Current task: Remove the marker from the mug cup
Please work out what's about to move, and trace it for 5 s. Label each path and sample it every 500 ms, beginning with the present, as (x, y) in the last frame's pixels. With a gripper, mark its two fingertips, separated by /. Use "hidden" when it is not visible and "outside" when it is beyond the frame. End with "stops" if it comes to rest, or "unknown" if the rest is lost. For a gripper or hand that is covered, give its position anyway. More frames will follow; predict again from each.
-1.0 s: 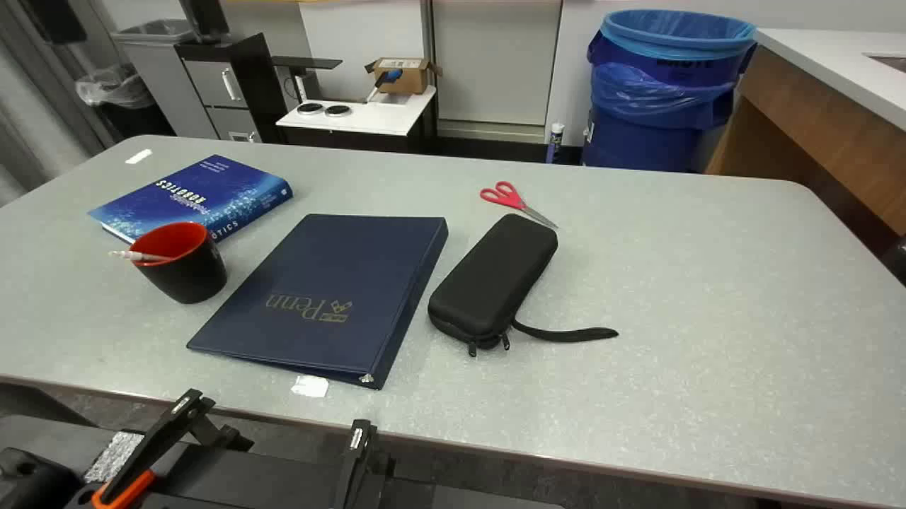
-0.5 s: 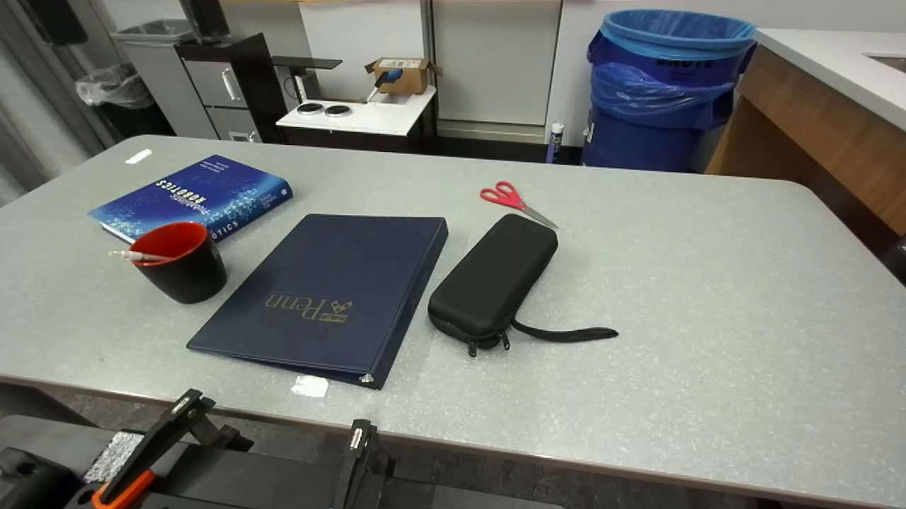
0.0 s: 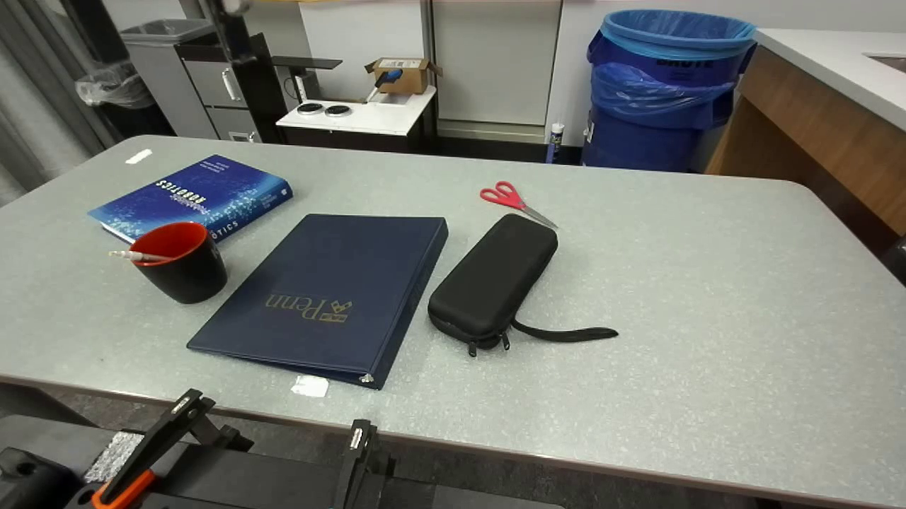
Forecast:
gripper: (244, 52)/(123, 56) (229, 125)/(132, 120) (219, 134)/(124, 131) (221, 157)/(129, 152) (197, 197)/(113, 180) (182, 215)/(104, 195) (181, 229)/(102, 208) (171, 251)/(92, 228) (159, 264)/(81, 239) (145, 265)/(87, 247) (126, 260)/(102, 252)

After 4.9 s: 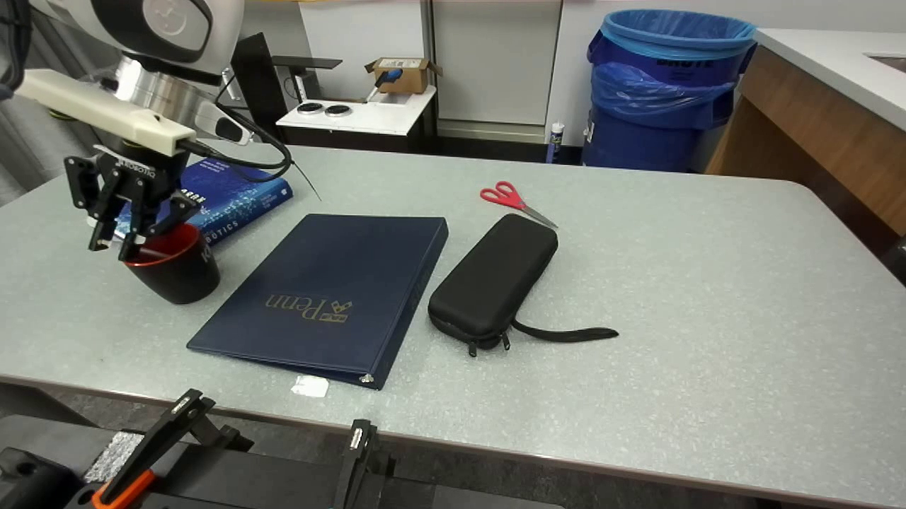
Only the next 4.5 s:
gray marker: (146, 252) (137, 249) (92, 235) (114, 187) (226, 158) (309, 149) (334, 165) (334, 177) stops
black mug with red interior: (171, 263) (170, 256) (149, 256) (166, 253) stops
gripper: (129, 261)/(102, 252) (113, 259)/(97, 254) (64, 245)/(50, 242) (58, 190)/(44, 186) (188, 161)/(177, 158) (309, 166)/(302, 164) (323, 185)/(316, 183) (322, 196)/(310, 193) (314, 192)/(277, 184) (308, 183)/(261, 172)

